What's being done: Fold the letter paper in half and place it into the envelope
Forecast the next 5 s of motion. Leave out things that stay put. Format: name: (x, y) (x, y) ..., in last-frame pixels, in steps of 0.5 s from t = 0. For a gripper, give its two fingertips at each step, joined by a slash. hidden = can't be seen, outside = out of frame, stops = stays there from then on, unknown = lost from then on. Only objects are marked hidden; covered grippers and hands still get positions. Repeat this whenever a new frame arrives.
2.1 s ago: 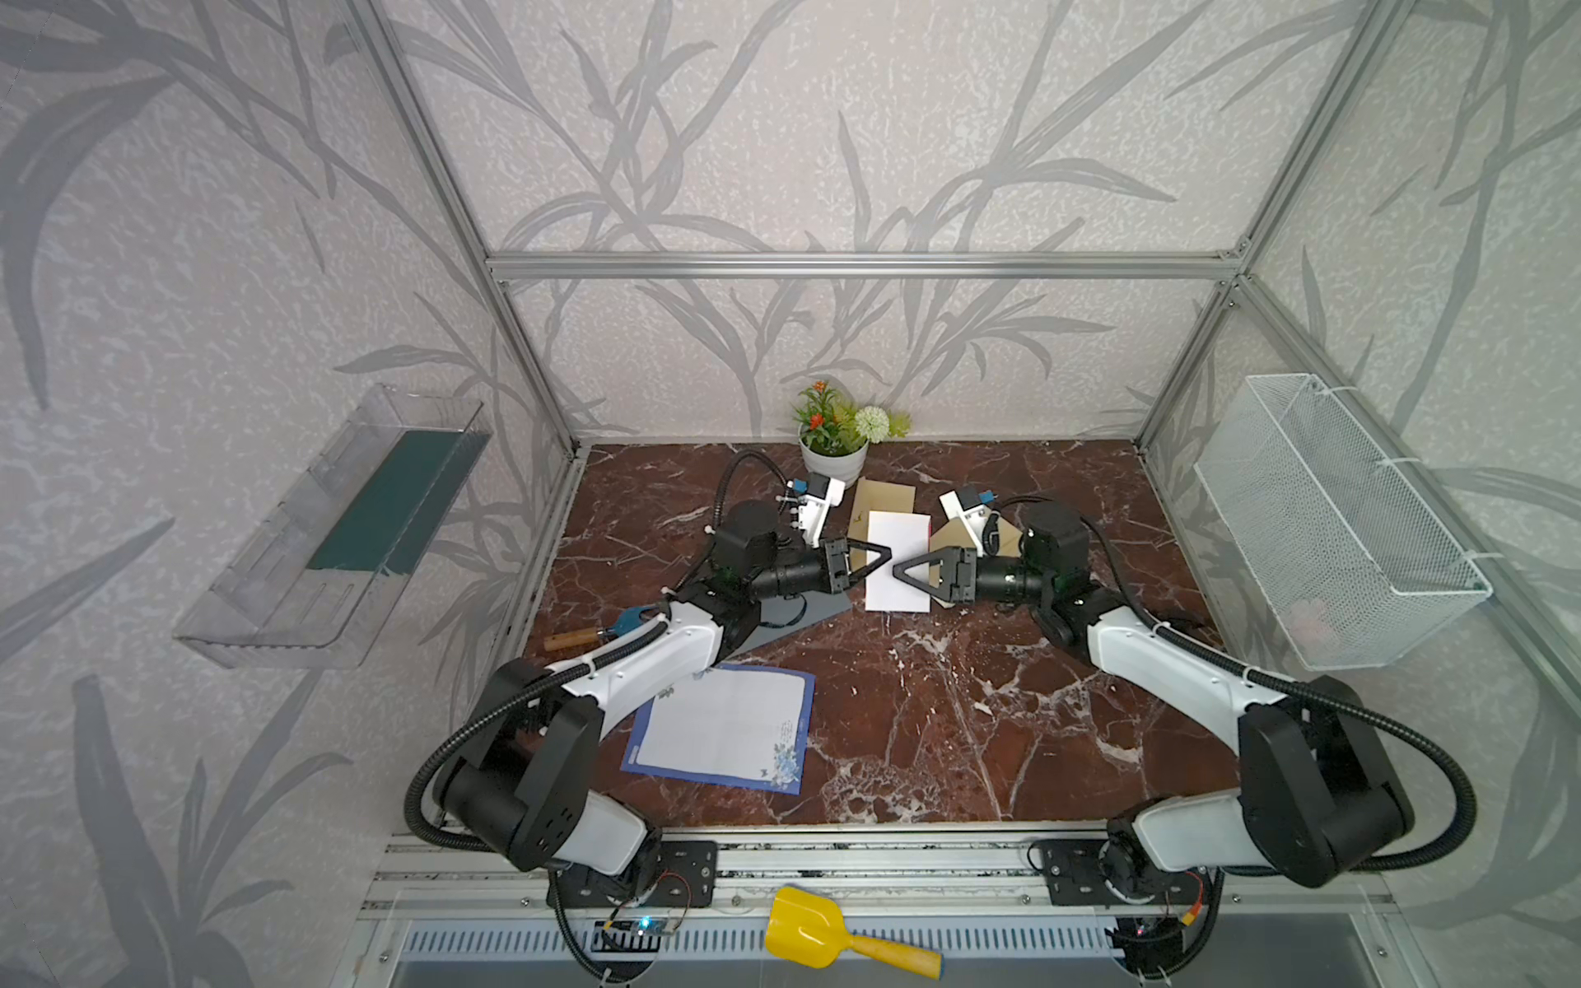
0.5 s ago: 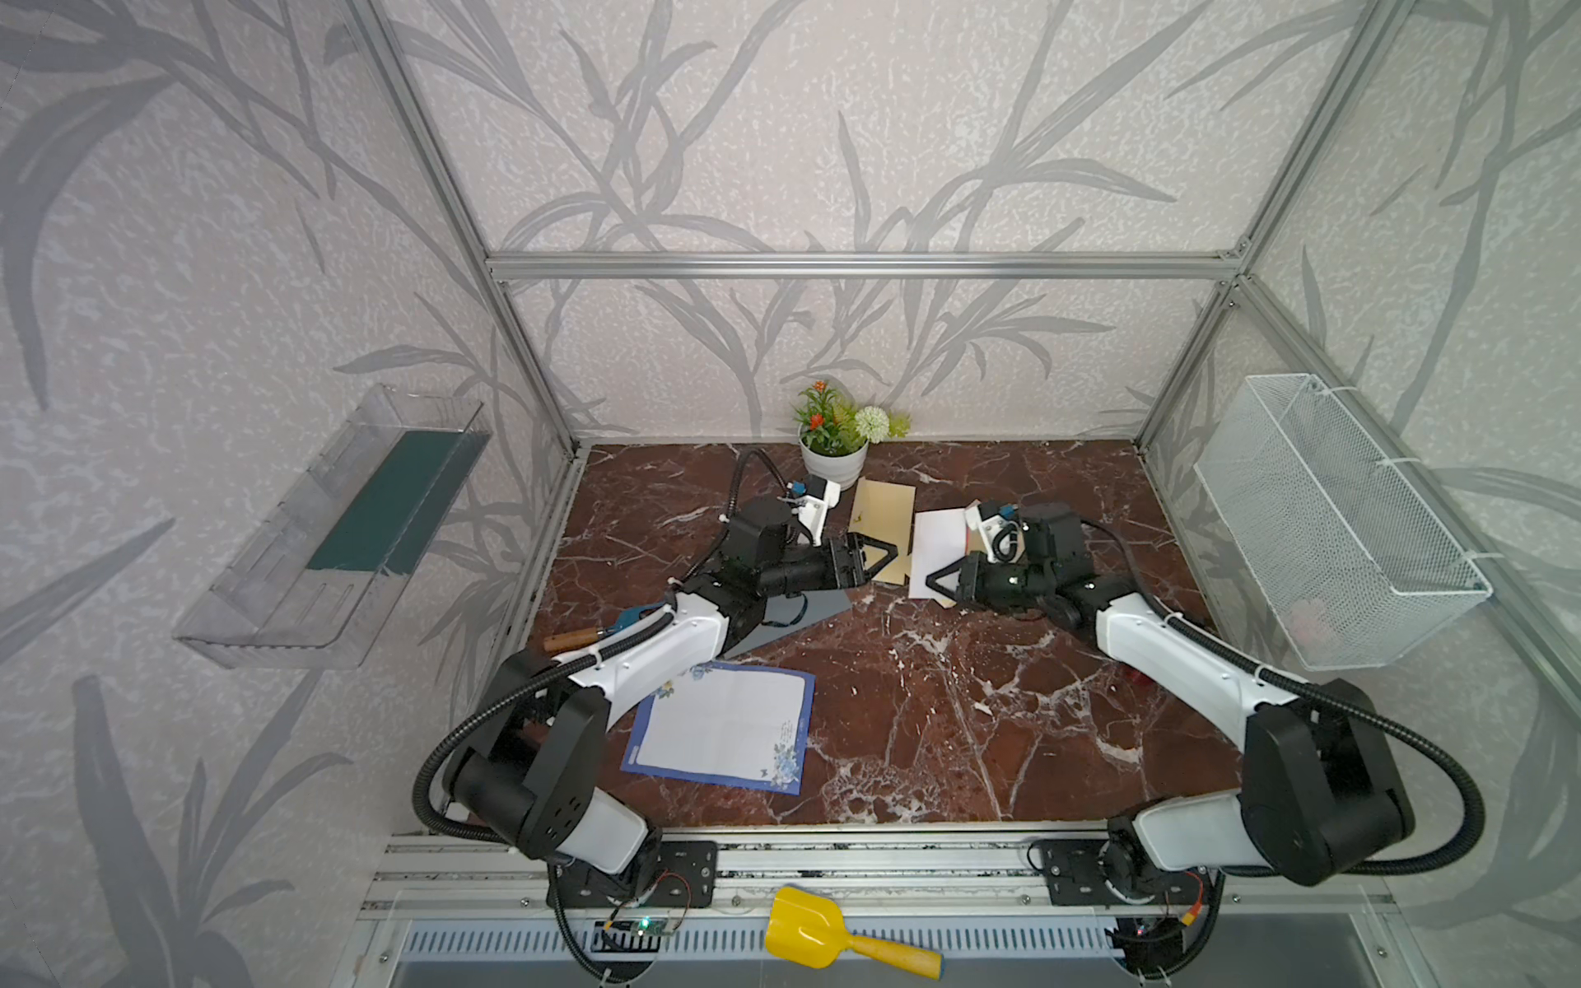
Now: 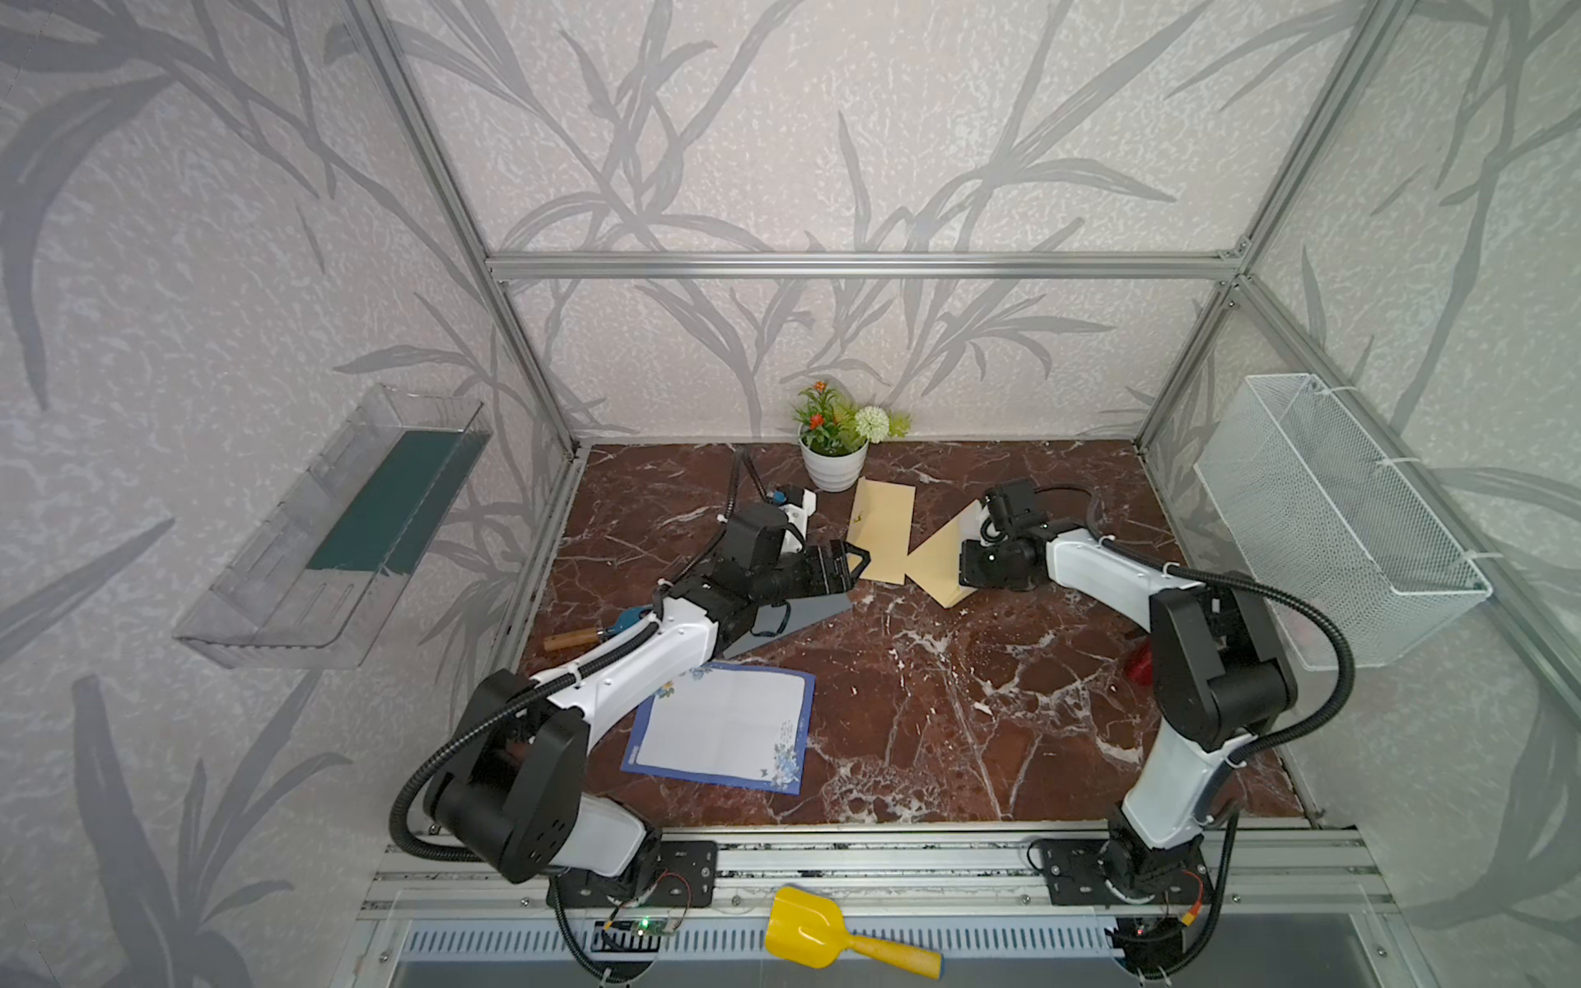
folded white letter paper: (978, 538) (954, 583) (975, 607) (997, 630) (996, 621) (980, 589) (954, 569) (936, 543) (939, 584) (951, 618) (968, 610)
tan envelope: (954, 556) (929, 595) (936, 608) (943, 620) (941, 619) (932, 609) (925, 604) (909, 611) stops
robot's left gripper: (828, 562)/(868, 558) (818, 566)/(859, 562) (830, 579)/(869, 574) (857, 596)/(895, 596) (866, 620)/(901, 619) (885, 636)/(909, 633) (922, 663)/(946, 661) (894, 633)/(931, 634) (837, 592)/(874, 590) stops
robot's right gripper: (965, 574)/(966, 574) (944, 615)/(946, 615) (960, 643)/(961, 642) (996, 666)/(997, 667) (982, 644)/(983, 644) (972, 616)/(973, 616) (944, 597)/(946, 597) (923, 586)/(925, 585) (942, 595)/(943, 595) (930, 660)/(931, 660) (956, 636)/(957, 636)

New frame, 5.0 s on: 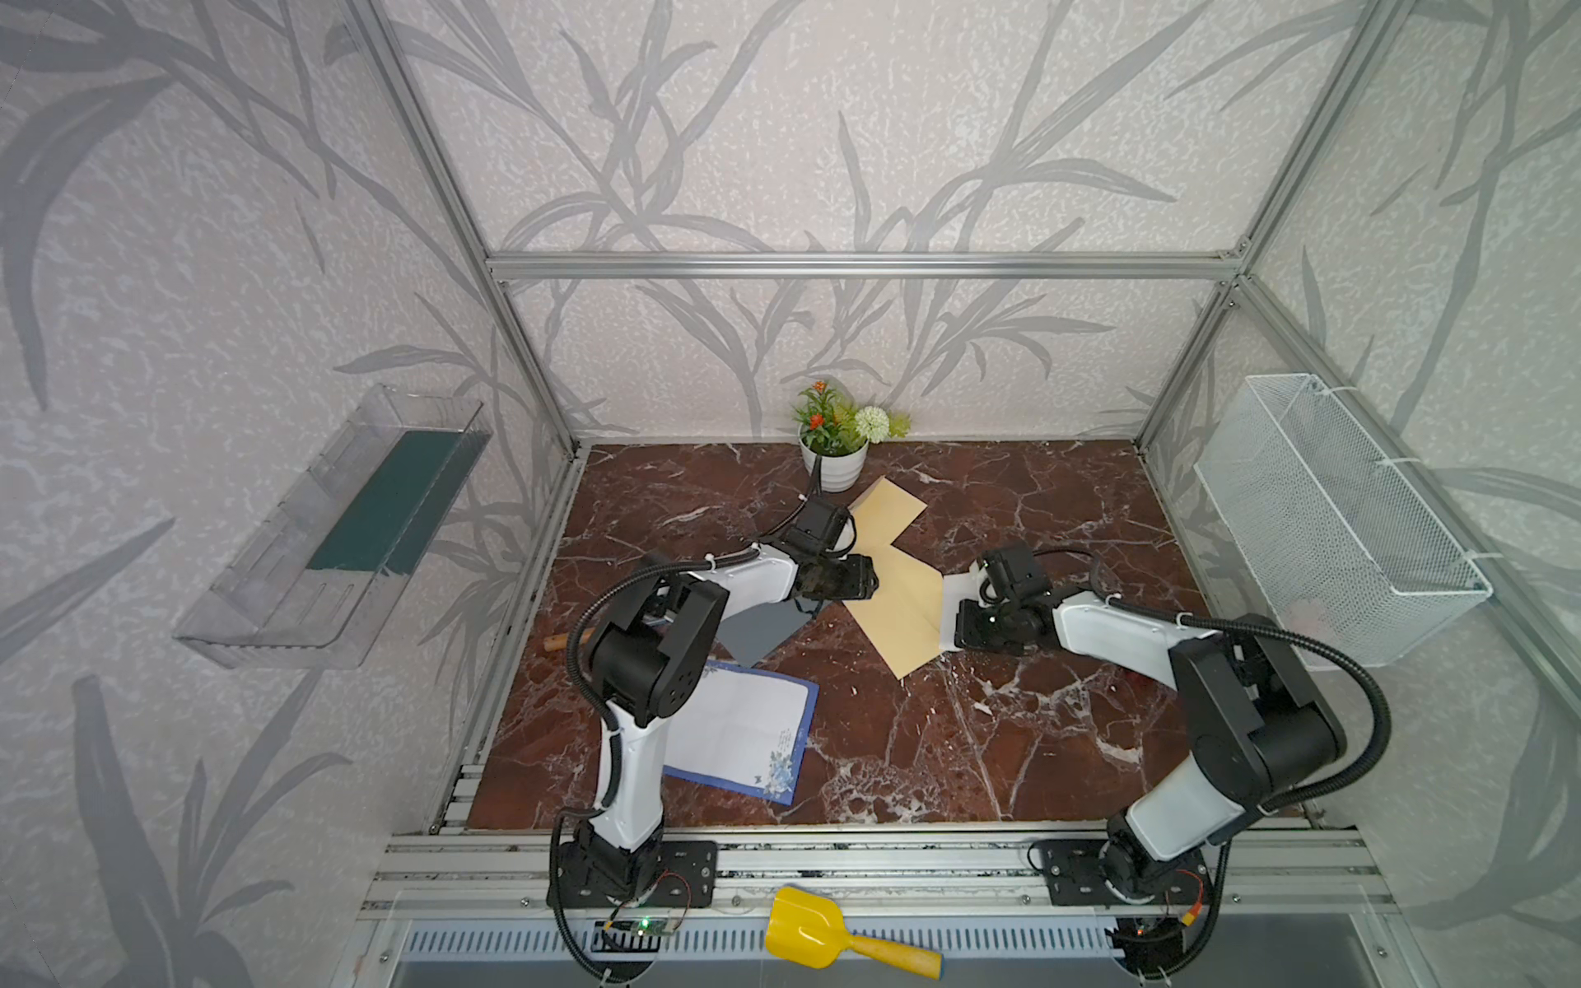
folded white letter paper: (968, 610) (955, 561) (950, 582) (971, 602) (985, 594) (973, 590) stops
tan envelope: (899, 613) (914, 601) (905, 588) (905, 576) (908, 567) (902, 563) (904, 563) (910, 567) (913, 575) stops
robot's left gripper: (846, 586)/(878, 585) (877, 612)/(909, 611) (850, 547)/(883, 544) (850, 556)/(882, 554) (865, 533)/(896, 532) (873, 510)/(901, 518) (877, 519)/(904, 530) (882, 531)/(905, 540) (880, 548)/(897, 554) (882, 555)/(896, 560) (874, 566)/(882, 569)
robot's right gripper: (956, 636)/(957, 636) (938, 582)/(939, 582) (946, 593)/(947, 593) (954, 640)/(955, 641) (979, 606)/(981, 606) (960, 617)/(961, 617) stops

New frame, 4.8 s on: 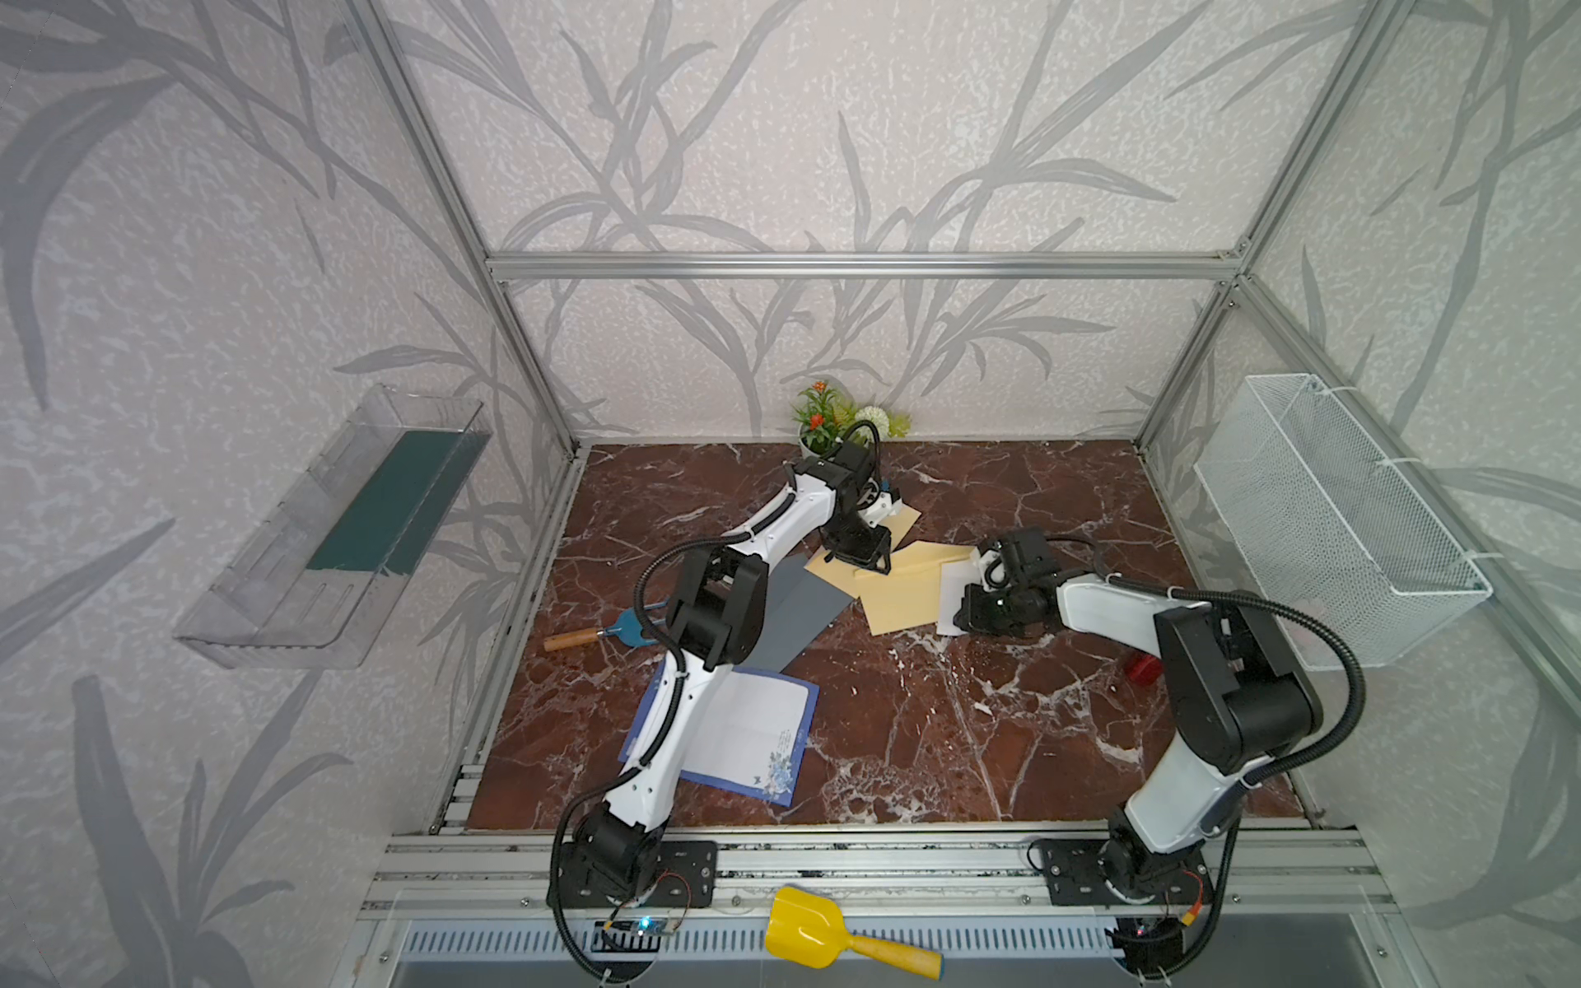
folded white letter paper: (963, 595) (974, 581) (976, 572) (960, 593) (939, 615) (939, 625) (935, 631) (926, 634) (924, 633) stops
tan envelope: (917, 588) (917, 567) (913, 581) (919, 604) (924, 608) (918, 641) stops
robot's left gripper: (875, 566)/(890, 571) (879, 562)/(879, 562) (883, 562)/(884, 563) (885, 576)/(885, 576) (886, 588)/(886, 588) (880, 613)/(880, 614) stops
robot's right gripper: (955, 621)/(956, 621) (961, 614)/(962, 615) (978, 597)/(980, 596) (979, 625)/(979, 623) (959, 634)/(959, 632) (957, 619)/(957, 617) (956, 622)/(956, 621) stops

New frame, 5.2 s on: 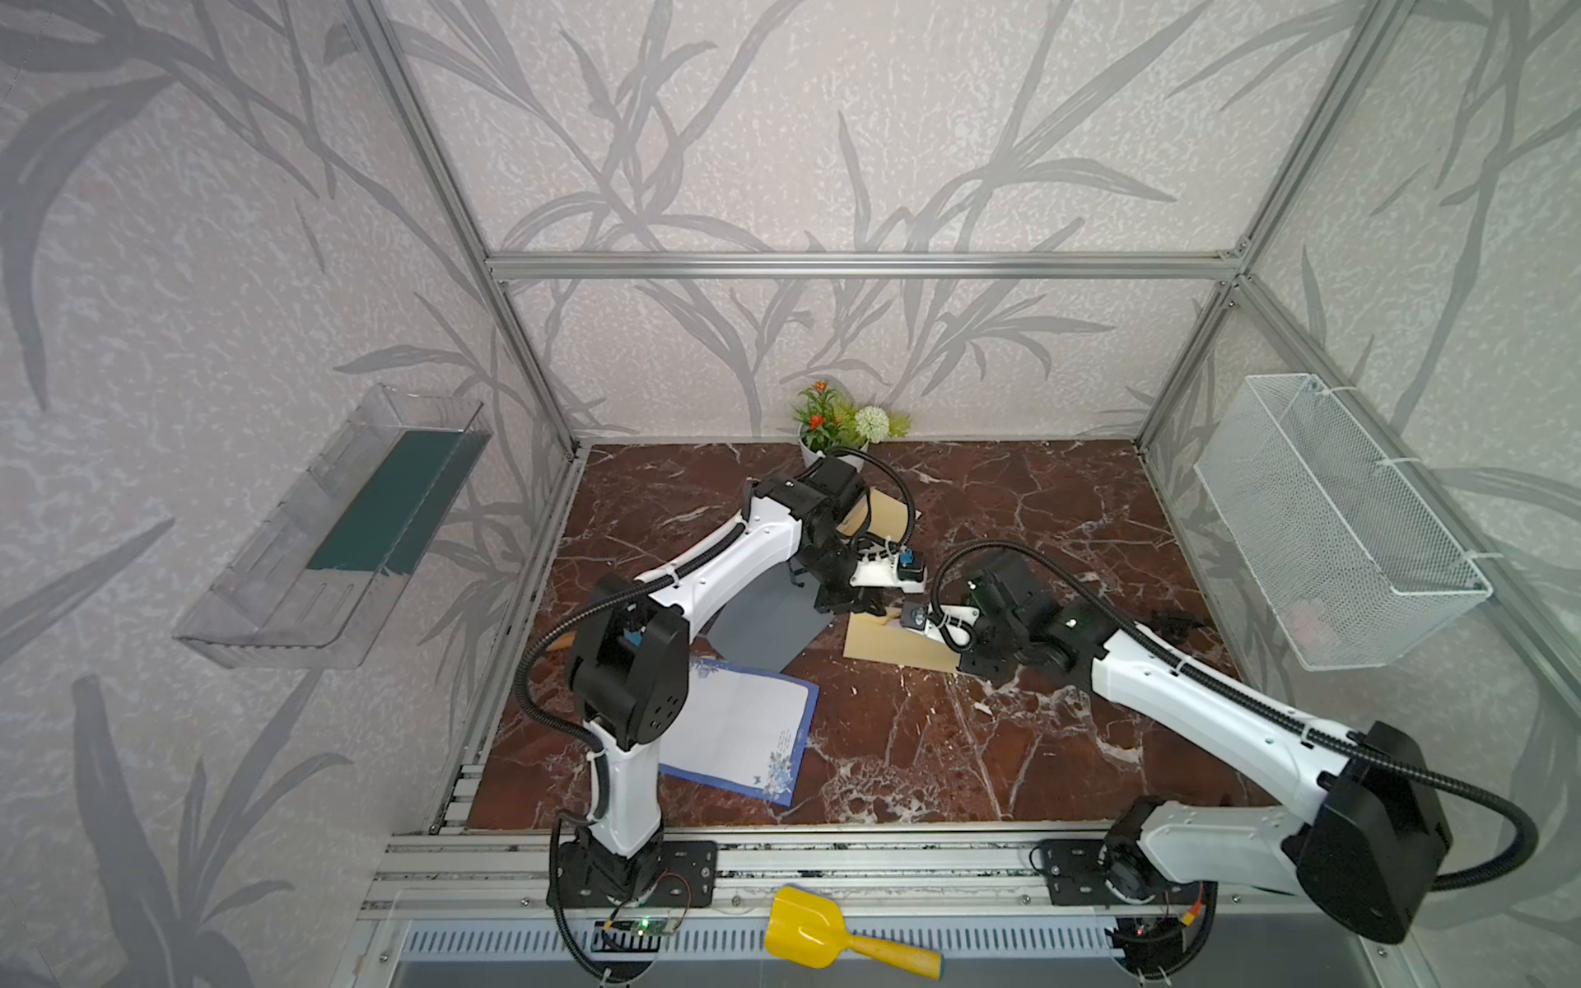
tan envelope: (917, 637) (918, 635) (919, 633) (920, 629) (921, 635) (921, 640) (921, 642) (920, 611) (921, 590) (927, 624) (921, 612)
robot's left gripper: (885, 615)/(885, 615) (885, 615)/(885, 615) (886, 615)/(885, 616) (886, 614)/(886, 615) (886, 614)/(886, 615) (886, 613)/(886, 613) (886, 613)/(885, 614) (887, 595)/(888, 596) (893, 577)/(894, 577) (879, 629)/(880, 629) (883, 628)/(883, 628)
robot's right gripper: (952, 634)/(953, 632) (942, 644)/(944, 632) (940, 633)/(941, 629) (935, 636)/(936, 633) (931, 636)/(935, 626) (926, 633)/(928, 629) (921, 647)/(933, 620) (982, 605)/(1028, 579) (997, 570)/(1019, 570) (960, 606)/(972, 608) (942, 634)/(948, 634)

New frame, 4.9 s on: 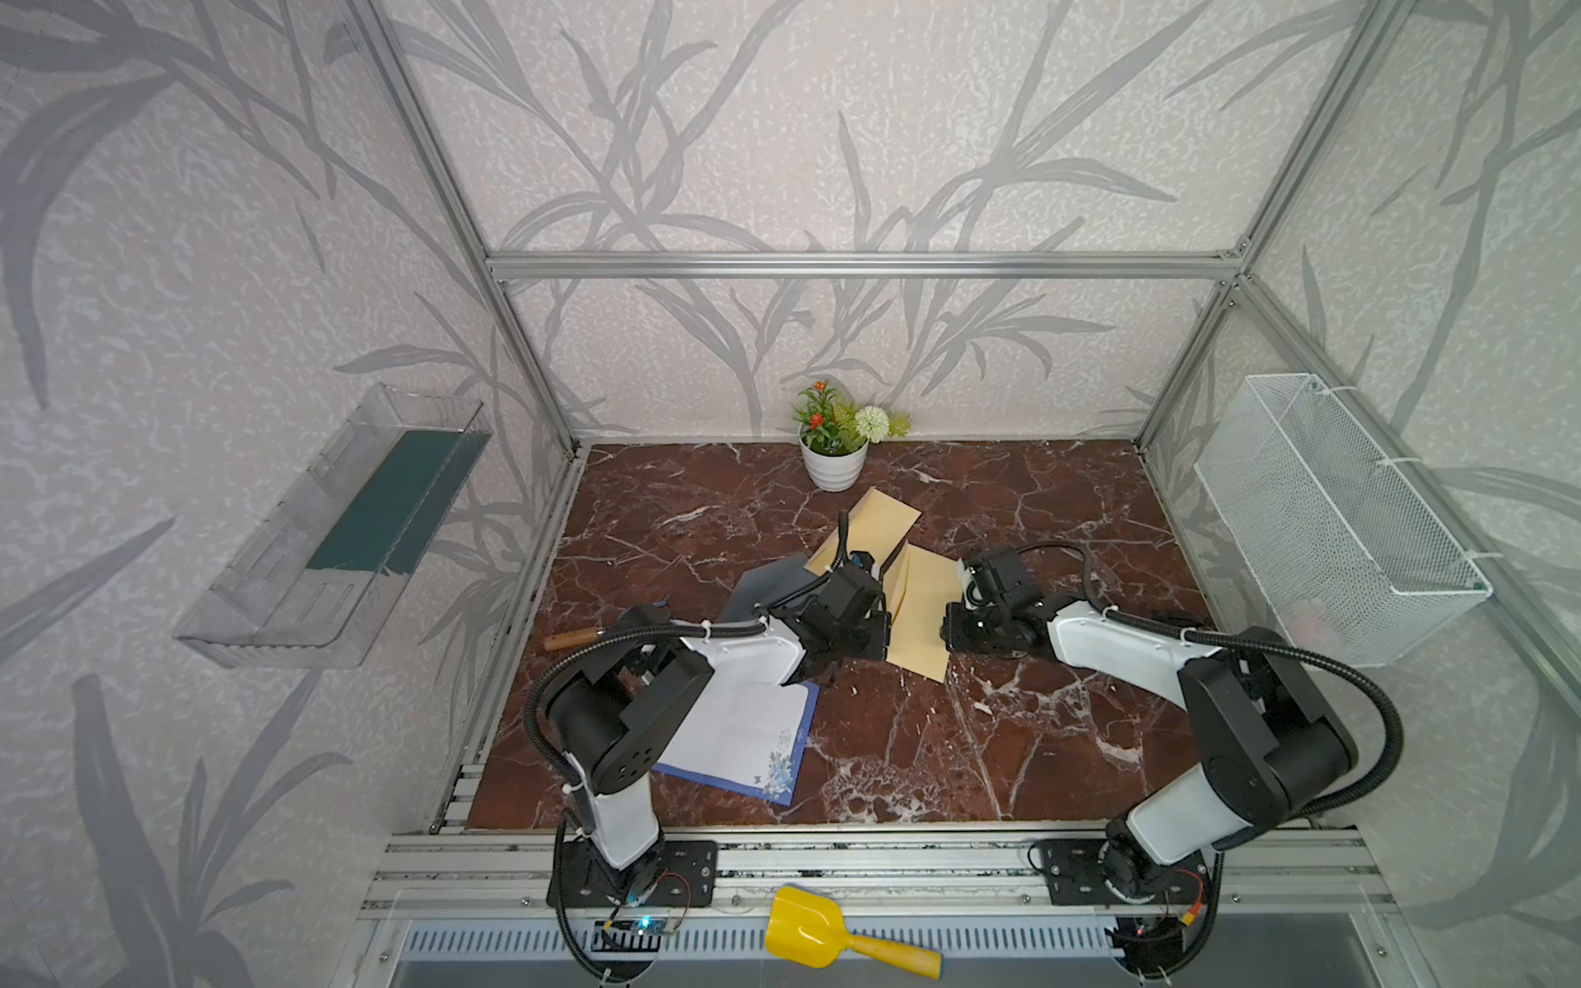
tan envelope: (921, 613) (919, 611) (915, 608) (917, 608) (917, 603) (917, 600) (919, 598) (945, 587) (965, 559) (968, 542) (971, 531)
robot's left gripper: (880, 628)/(881, 628) (882, 633)/(891, 634) (840, 596)/(841, 596) (876, 605)/(878, 605) (904, 620)/(908, 620) (909, 618)/(912, 619) (912, 618)/(915, 619) (887, 578)/(907, 579) (770, 611)/(799, 606) (733, 683)/(769, 673) (770, 717)/(806, 711)
robot's right gripper: (942, 632)/(949, 633) (944, 634)/(948, 634) (942, 629)/(945, 629) (941, 628)/(943, 628) (935, 624)/(937, 625) (925, 597)/(928, 598) (922, 598)/(923, 599) (955, 585)/(956, 586) (976, 542)/(978, 543) (948, 494)/(980, 510) (937, 539)/(976, 552)

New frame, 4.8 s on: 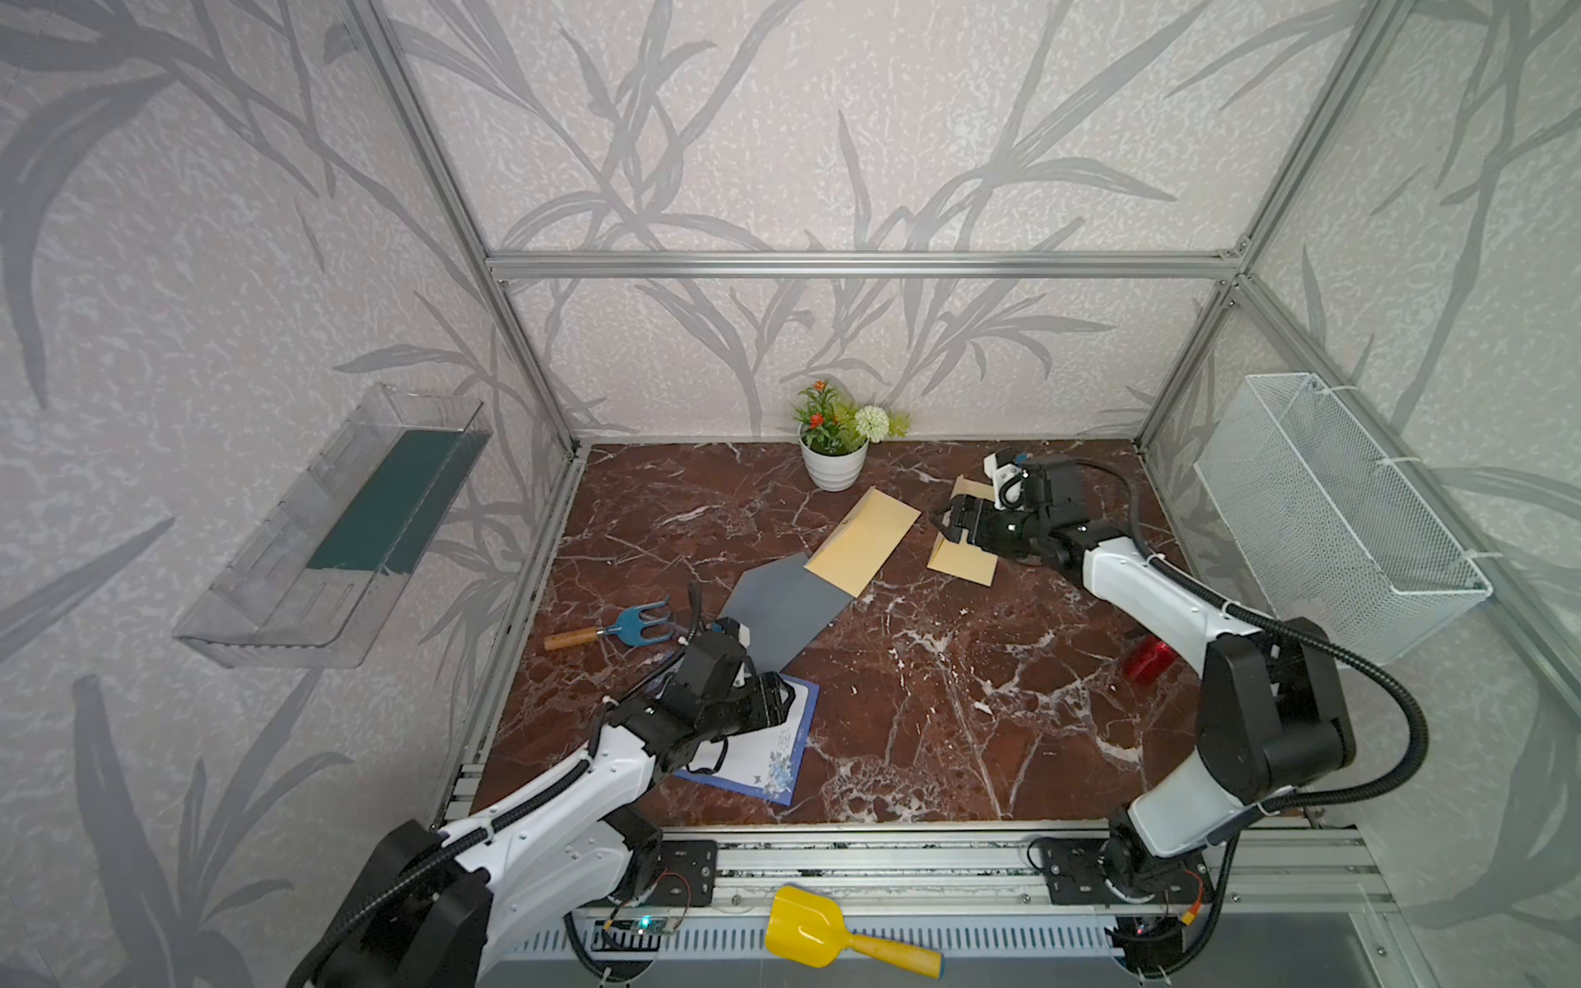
blue-bordered letter paper: (721, 729) (741, 719) (827, 699) (872, 684) (873, 680) (879, 673) (877, 662) (855, 661) (846, 660) stops
robot's left gripper: (758, 704)/(793, 695) (798, 711)/(833, 706) (877, 674)/(908, 671) (919, 644)/(948, 644) (819, 682)/(854, 681) (824, 675)/(857, 673) (839, 666)/(869, 662) (822, 654)/(849, 647) (756, 622)/(783, 608) (722, 626)/(748, 607) (729, 628)/(755, 611)
robot's right gripper: (932, 516)/(970, 529) (947, 534)/(987, 548) (976, 567)/(1015, 586) (982, 622)/(1017, 637) (945, 656)/(978, 667) (925, 655)/(953, 665) (882, 642)/(909, 645) (856, 649)/(886, 651) (838, 637)/(868, 637) (806, 664)/(838, 665) (832, 636)/(850, 639)

